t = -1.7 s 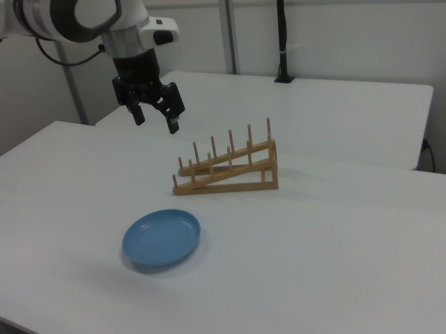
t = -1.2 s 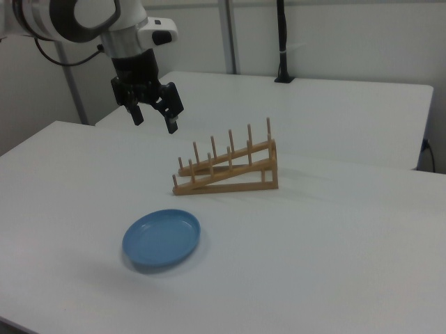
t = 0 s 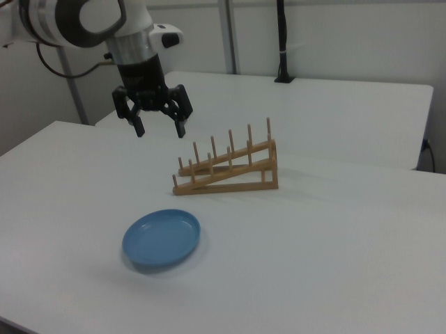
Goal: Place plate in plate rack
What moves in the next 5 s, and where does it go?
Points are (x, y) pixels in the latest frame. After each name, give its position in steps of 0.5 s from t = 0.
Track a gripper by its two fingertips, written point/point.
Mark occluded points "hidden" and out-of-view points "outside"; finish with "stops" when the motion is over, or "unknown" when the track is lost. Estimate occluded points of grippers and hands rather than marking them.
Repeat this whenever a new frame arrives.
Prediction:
blue plate: (162, 238) (162, 238) (162, 238) (162, 238) (162, 238) (162, 238) (165, 230) (167, 216) (168, 201) (168, 186) (172, 151)
gripper: (181, 135)/(144, 134) (198, 168)/(163, 169) (212, 199)/(181, 198) (217, 217)/(189, 214) (222, 227)/(193, 226) (217, 231)/(191, 230) (208, 233)/(198, 232) (204, 229)/(200, 229) (201, 210)/(199, 210) (196, 183)/(194, 183) (196, 138)/(195, 138)

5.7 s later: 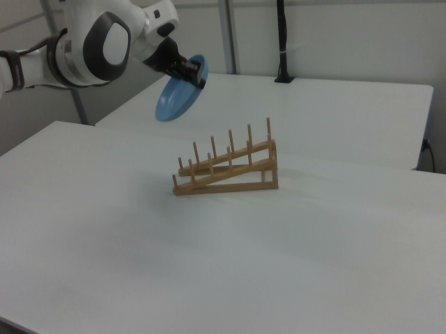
blue plate: (182, 88) (216, 79) (238, 78) (246, 89) (254, 100) (261, 96) (262, 99) (259, 107) (258, 118) (261, 127) (261, 127)
gripper: (204, 85)/(202, 85) (228, 65)/(227, 65) (247, 60)/(246, 61) (255, 77)/(255, 78) (255, 93)/(254, 94) (257, 94)/(256, 94) (257, 93)/(257, 93) (254, 103)/(254, 103) (256, 115)/(255, 115) (257, 108)/(251, 107) (238, 88)/(231, 78)

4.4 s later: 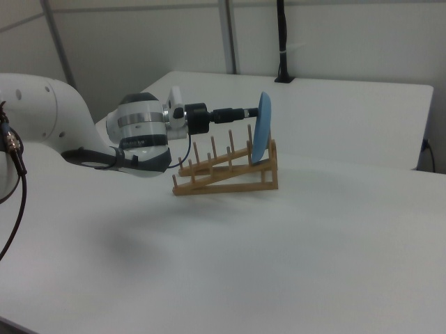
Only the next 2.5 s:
gripper: (257, 112)/(252, 112) (247, 91)/(241, 85) (217, 91)/(211, 75) (162, 121)/(163, 104) (154, 126)/(146, 110) (172, 124)/(145, 117)

